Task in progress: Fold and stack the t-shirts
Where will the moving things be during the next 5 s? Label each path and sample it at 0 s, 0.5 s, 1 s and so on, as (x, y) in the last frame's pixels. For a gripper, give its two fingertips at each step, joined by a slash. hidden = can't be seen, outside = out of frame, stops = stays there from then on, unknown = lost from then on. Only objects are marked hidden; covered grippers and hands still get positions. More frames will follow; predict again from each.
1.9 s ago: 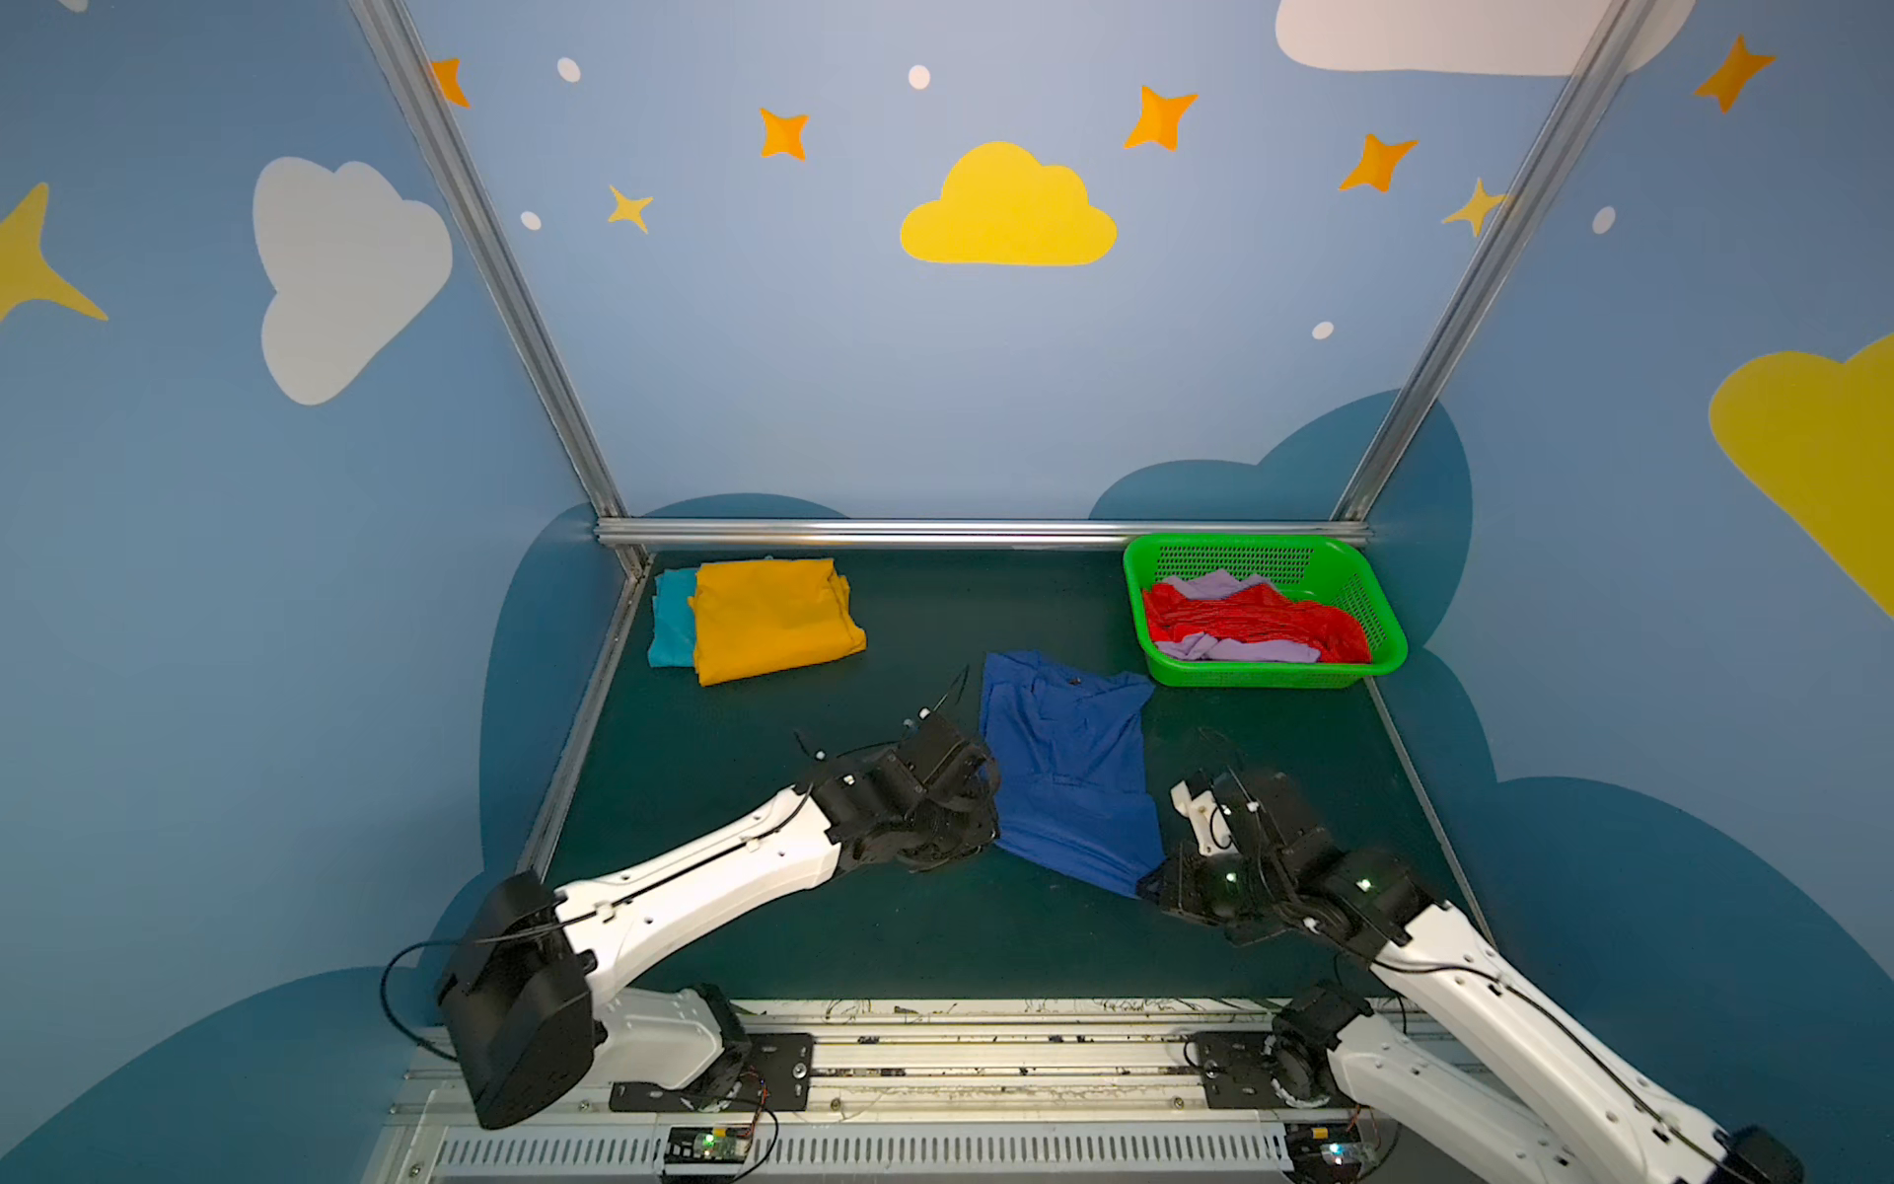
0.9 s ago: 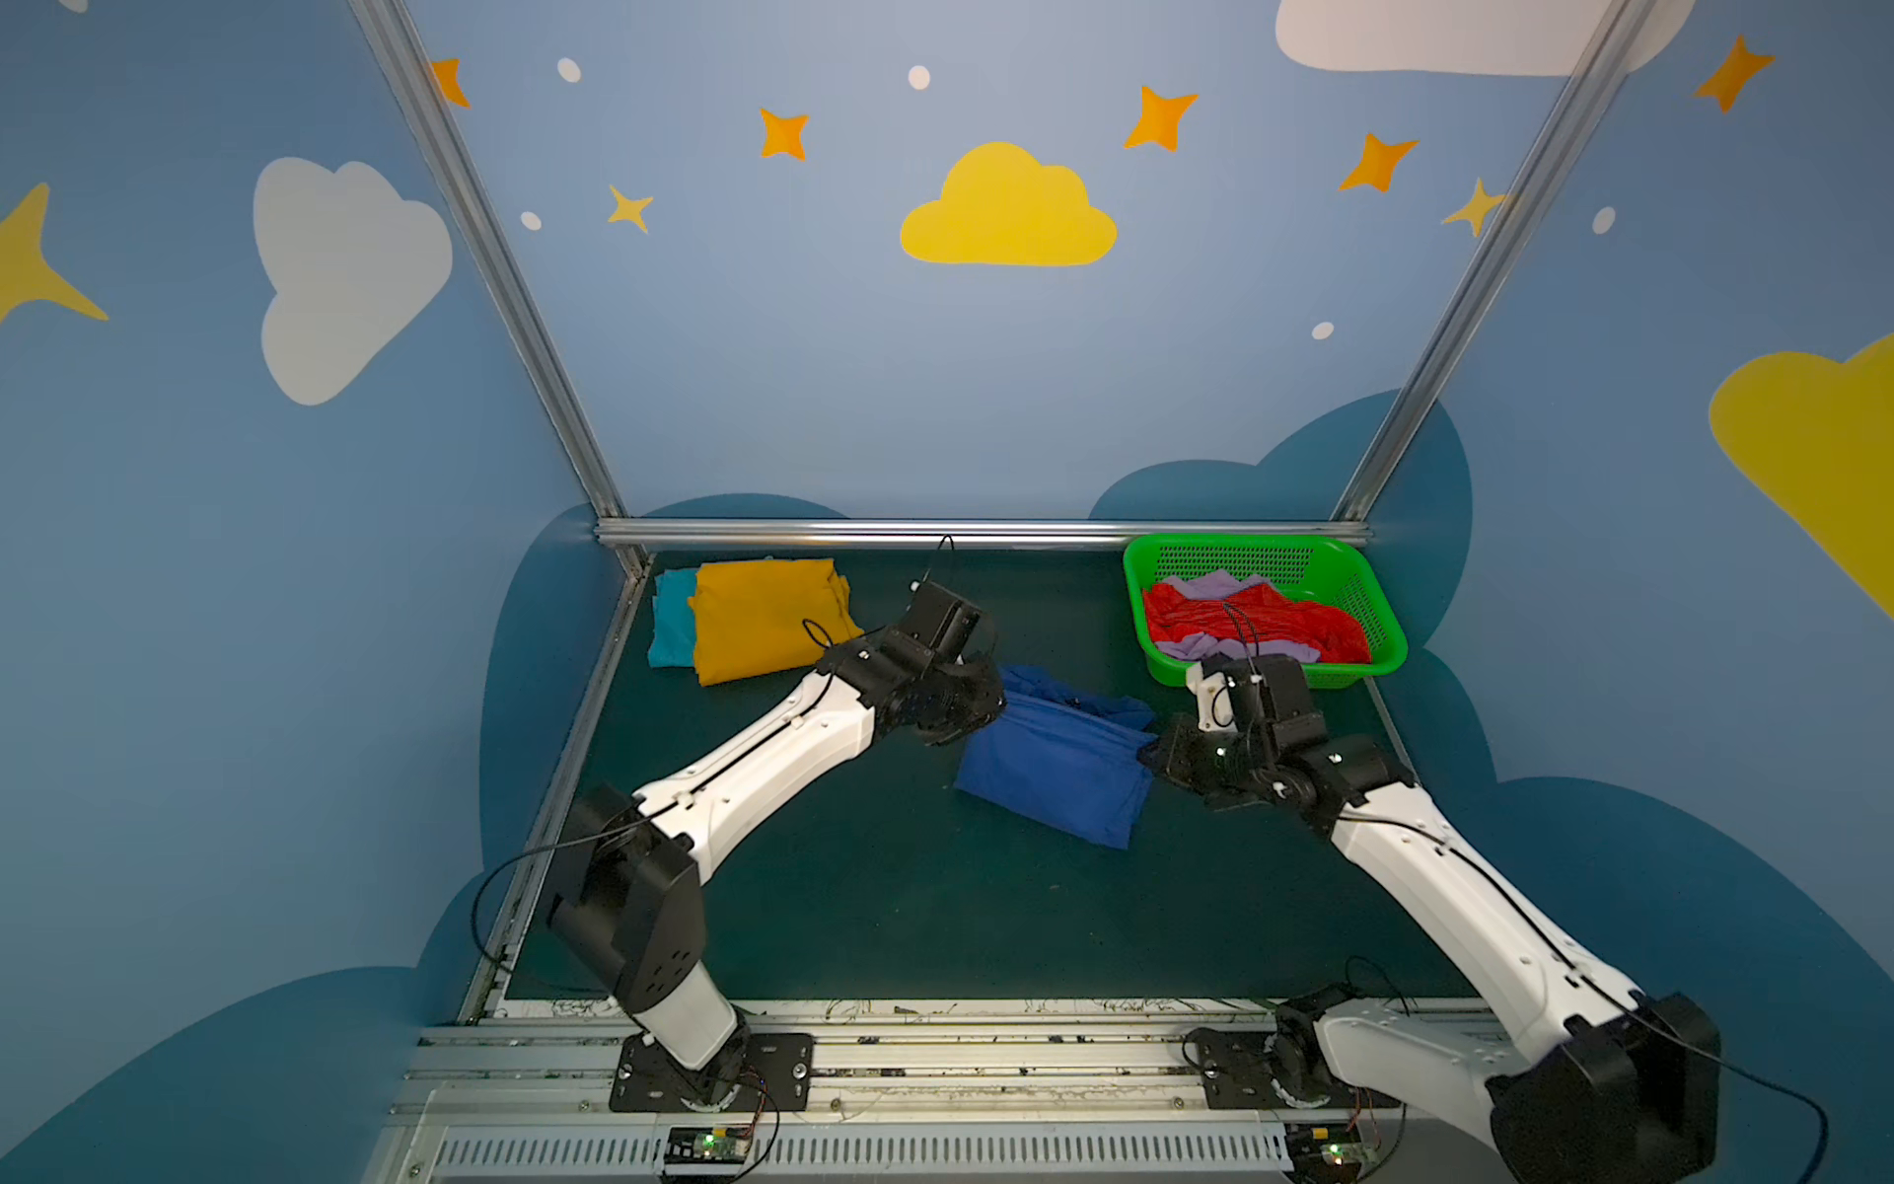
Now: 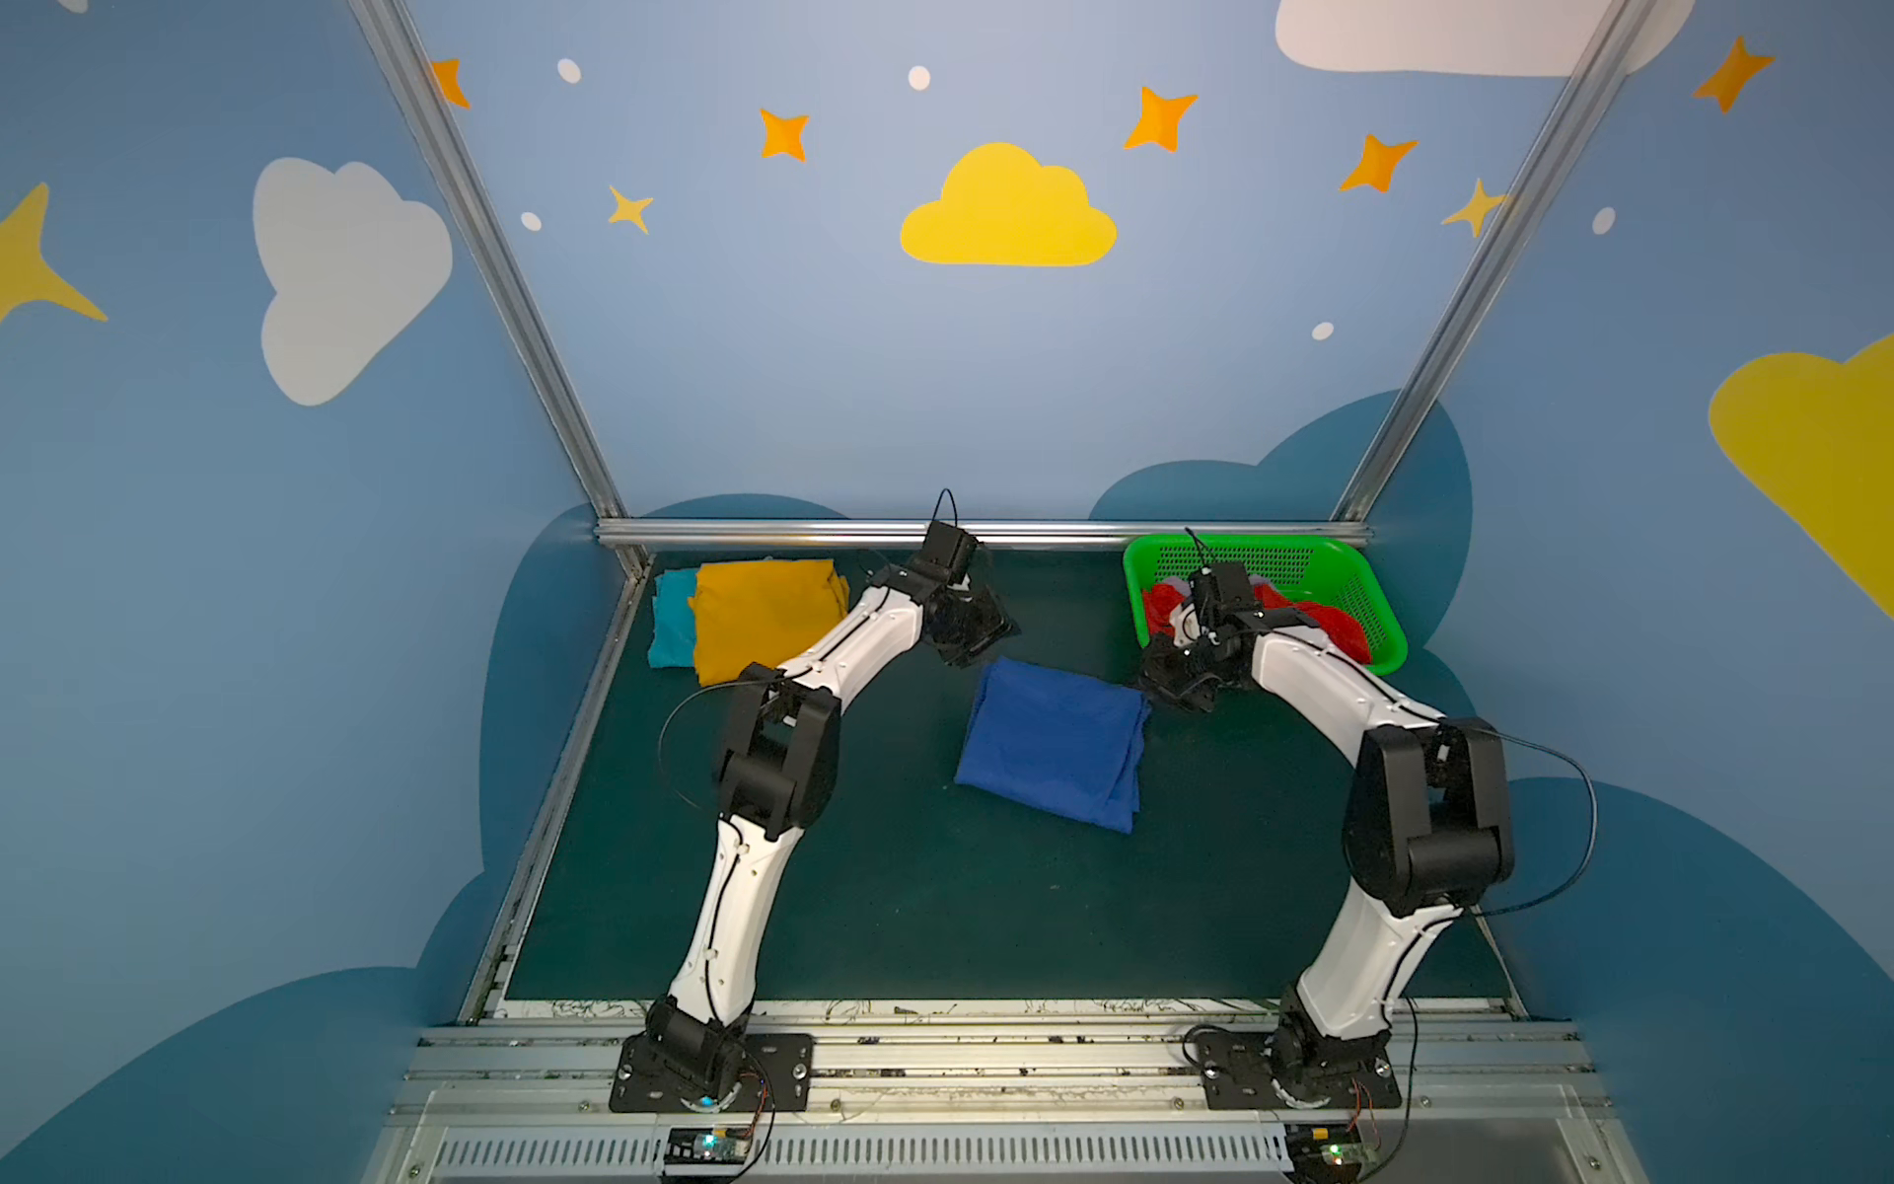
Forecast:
blue t-shirt: (1054, 743) (1051, 743) (1051, 737) (1051, 737) (1048, 731) (1018, 693) (912, 623) (868, 599) (816, 596) (791, 583) (775, 598)
robot's left gripper: (990, 644)/(1019, 627) (978, 692)/(1008, 679) (965, 715)/(990, 703) (935, 749)/(973, 731) (986, 716)/(995, 711) (955, 637)/(956, 637) (849, 555)/(850, 555) (835, 544)/(836, 544) (760, 555)/(761, 555) (750, 538)/(751, 538) (706, 579)/(707, 579)
robot's right gripper: (1124, 681)/(1144, 692) (1095, 724)/(1095, 724) (1099, 762)/(1099, 762) (1109, 690)/(1124, 699) (1122, 731)/(1139, 741) (1128, 750)/(1145, 760) (1120, 764)/(1135, 773) (1111, 769)/(1125, 779) stops

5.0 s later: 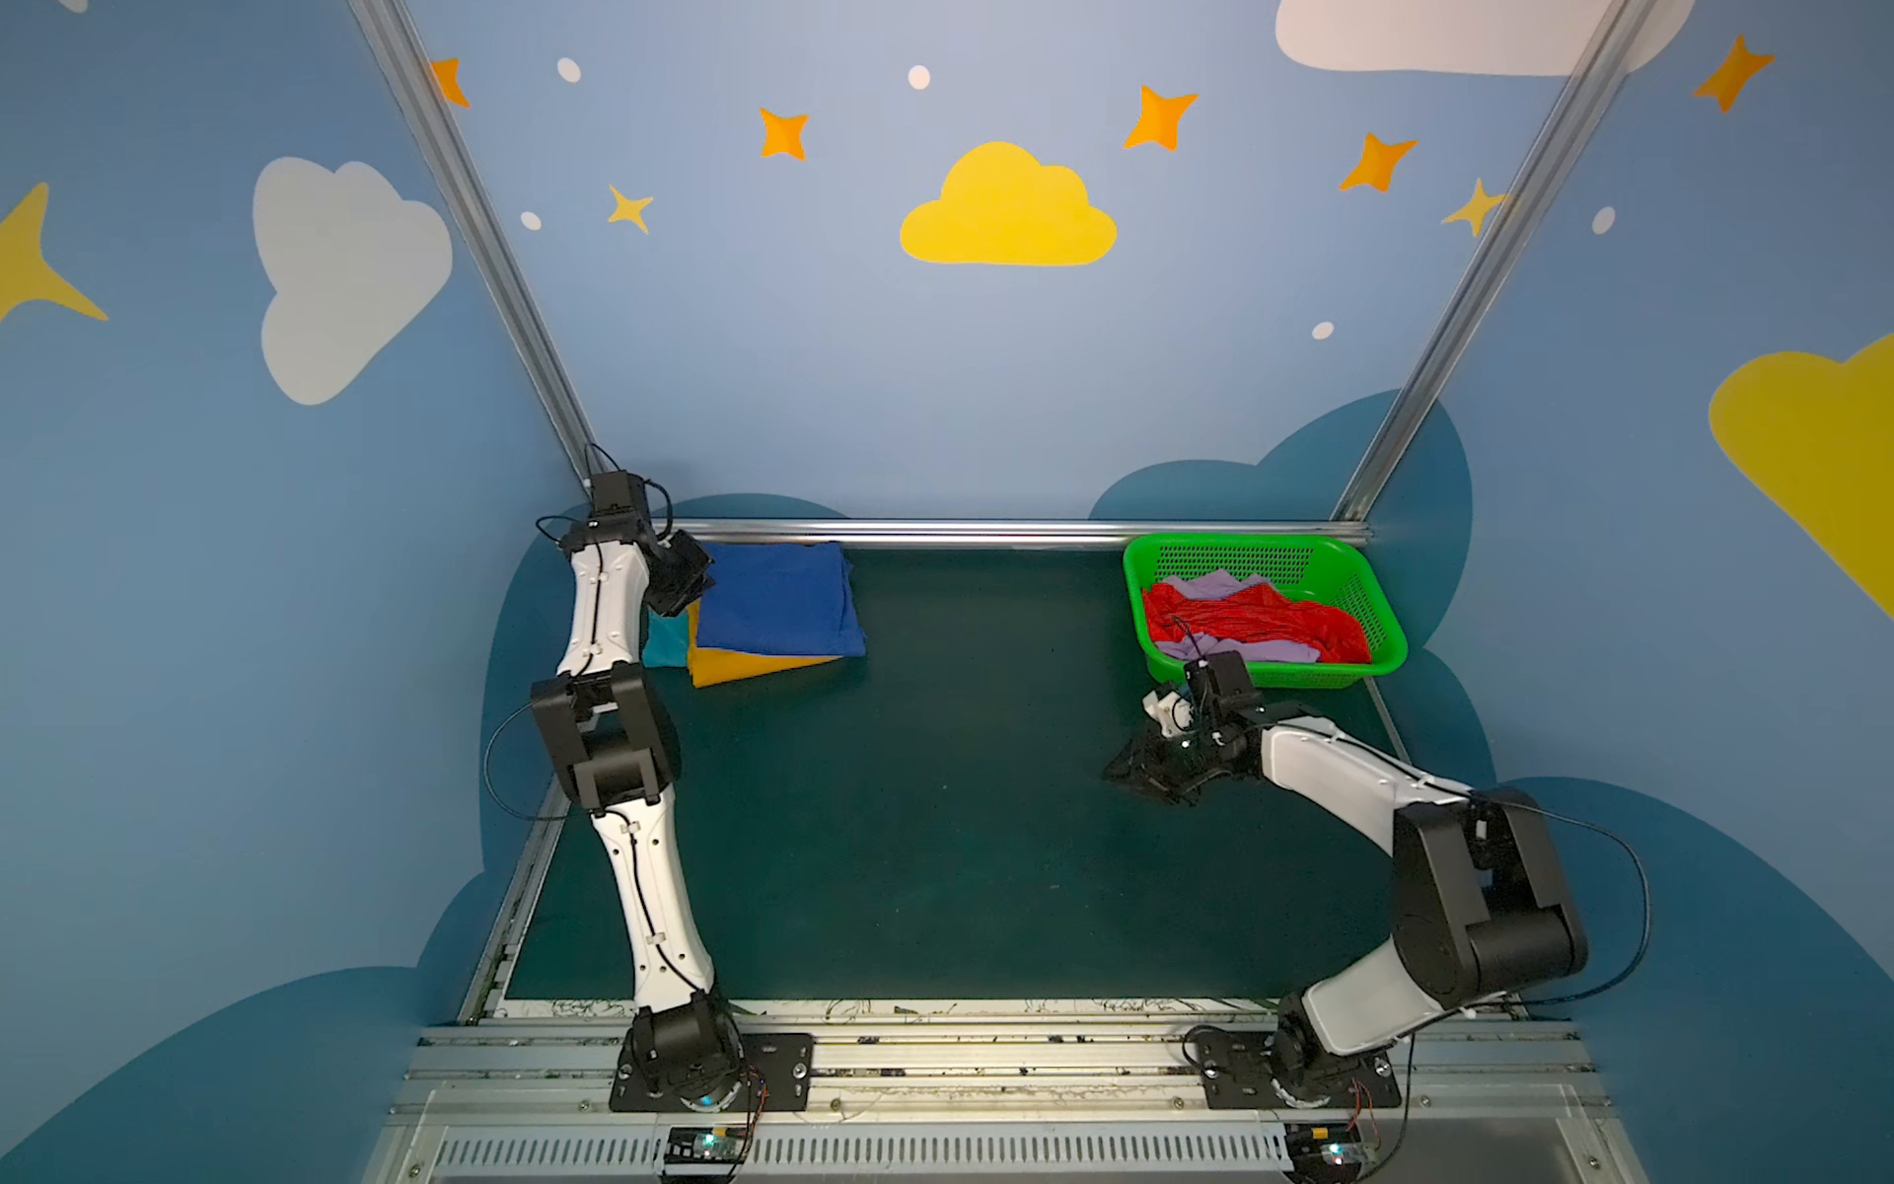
blue t-shirt: (775, 598) (767, 598) (761, 607) (761, 607) (761, 607) (761, 607) (761, 607) (755, 605) (747, 603) (740, 601) (725, 604)
yellow t-shirt: (767, 619) (763, 622) (763, 625) (763, 625) (763, 625) (763, 625) (763, 625) (755, 622) (744, 619) (734, 616) (719, 616)
robot's left gripper: (706, 579)/(707, 579) (695, 580)/(695, 580) (687, 621)/(690, 618) (652, 623)/(683, 601) (635, 577)/(672, 551) (674, 649)/(707, 618) (683, 649)/(709, 622) (701, 635)/(706, 631) (705, 575)/(710, 572) (669, 579)/(674, 576) (649, 594)/(654, 591)
robot's right gripper: (1102, 775)/(1116, 784) (1101, 774)/(1114, 782) (1099, 775)/(1112, 783) (1099, 766)/(1116, 776) (1132, 701)/(1157, 709) (1129, 726)/(1154, 733) (1106, 727)/(1128, 735) (1103, 723)/(1126, 731) (1101, 729)/(1124, 737) stops

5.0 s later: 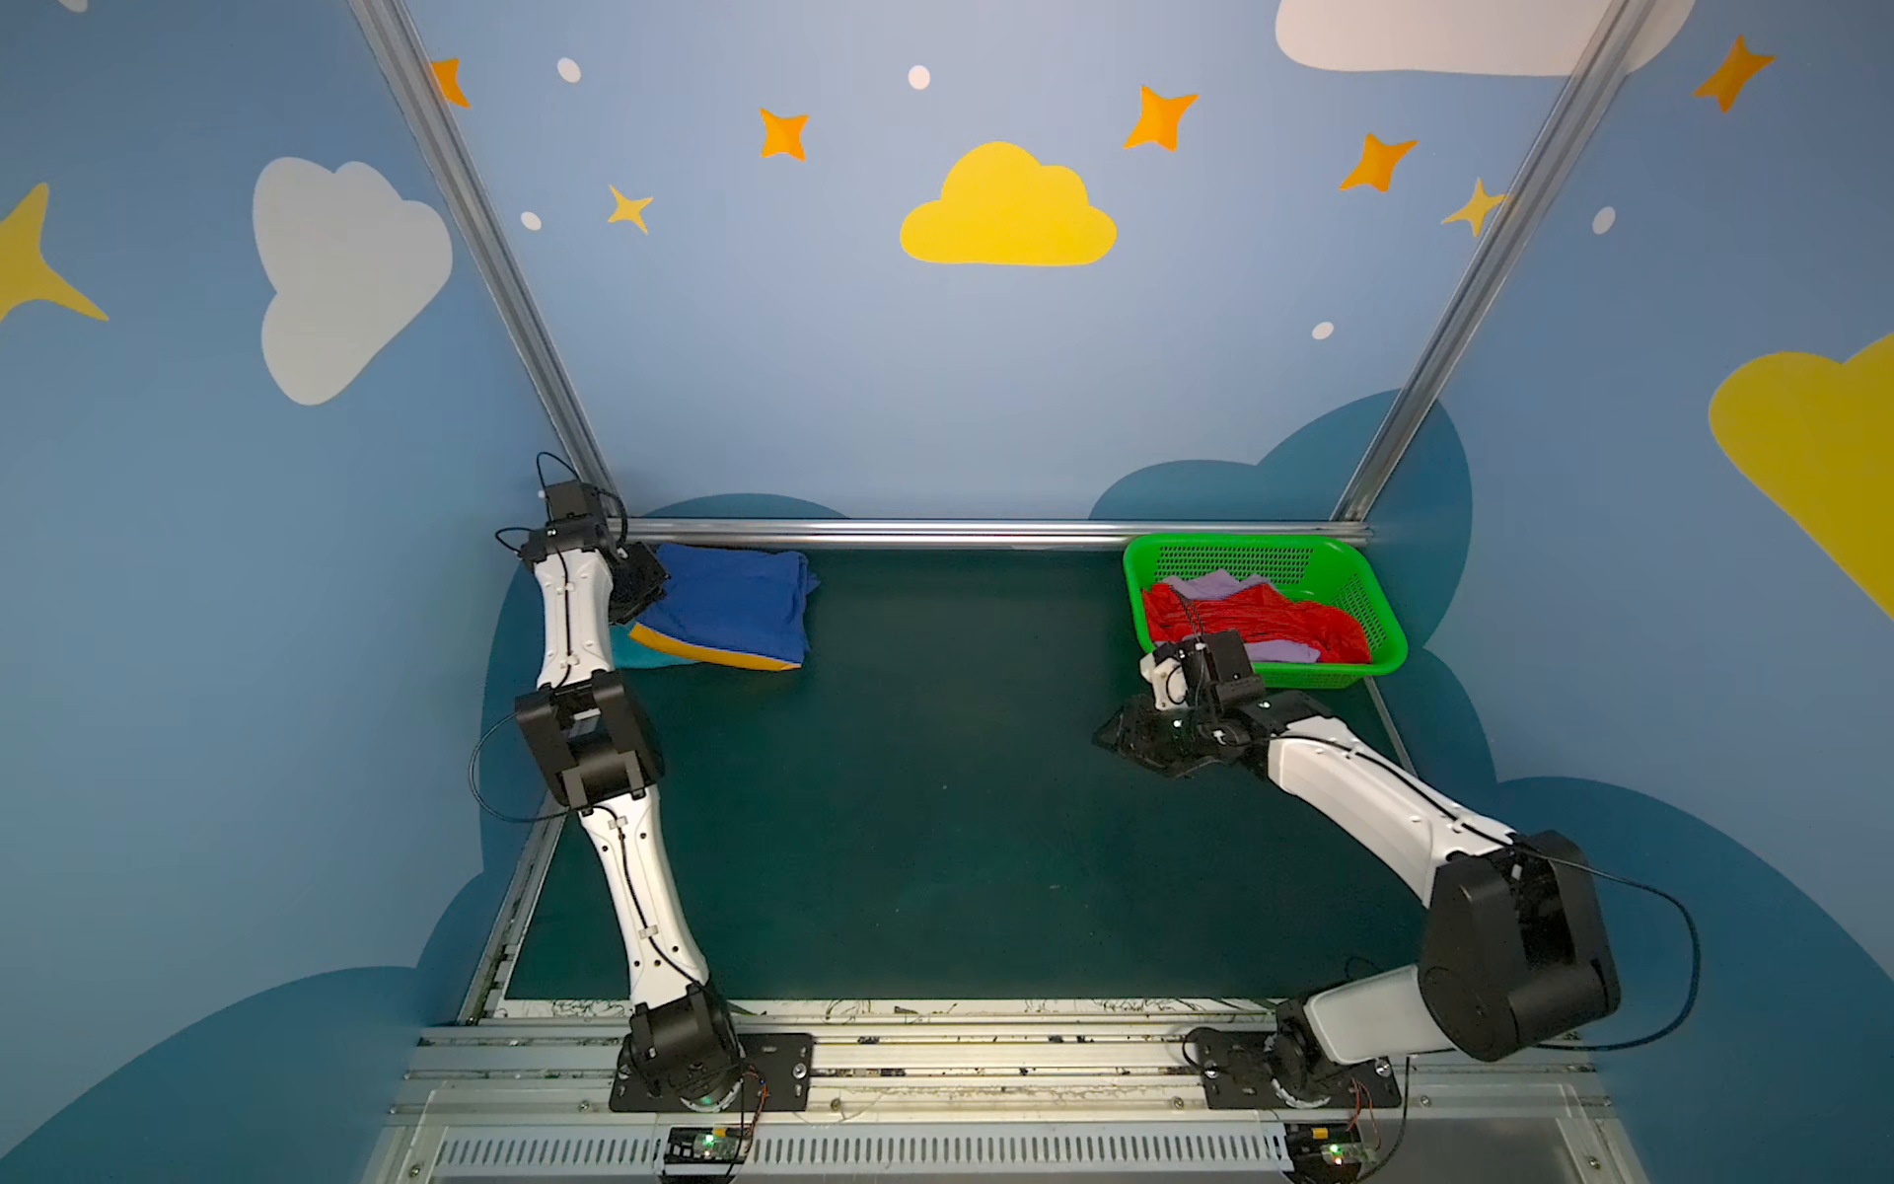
blue t-shirt: (725, 604) (722, 592) (704, 592) (696, 601) (687, 609) (687, 613) (711, 613) stops
robot's left gripper: (649, 594)/(654, 591) (657, 562)/(662, 558) (631, 561)/(636, 557) (603, 640)/(657, 605) (654, 579)/(716, 555) (683, 626)/(730, 606) (738, 632)/(776, 615) (765, 620)/(802, 602) (717, 620)/(766, 592) (659, 659)/(707, 628) (639, 662)/(694, 622)

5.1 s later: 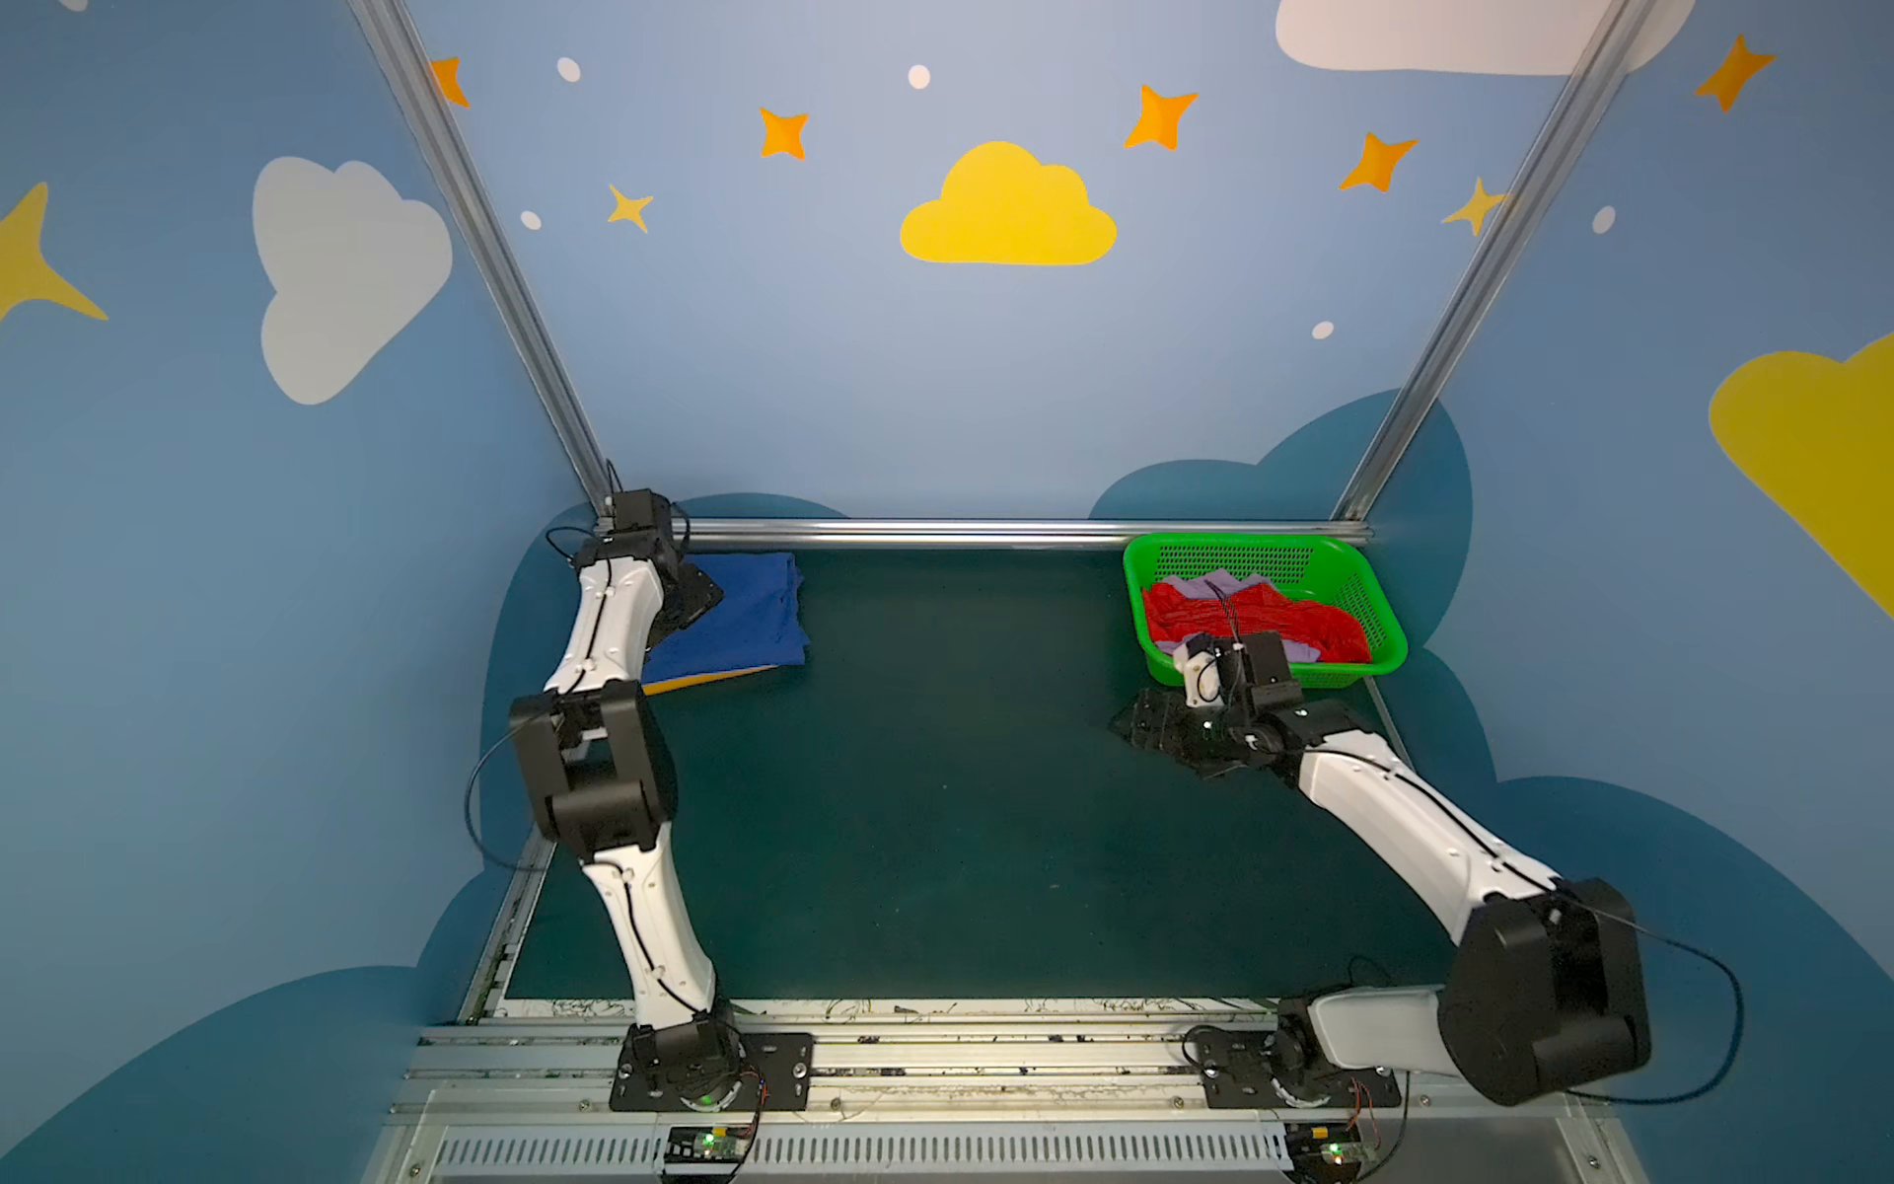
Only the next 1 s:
robot's left gripper: (640, 647)/(699, 608) (674, 805)/(746, 779) (700, 752)/(768, 737)
robot's right gripper: (1113, 723)/(1163, 743) (1206, 771)/(1274, 776) (1199, 719)/(1263, 723)

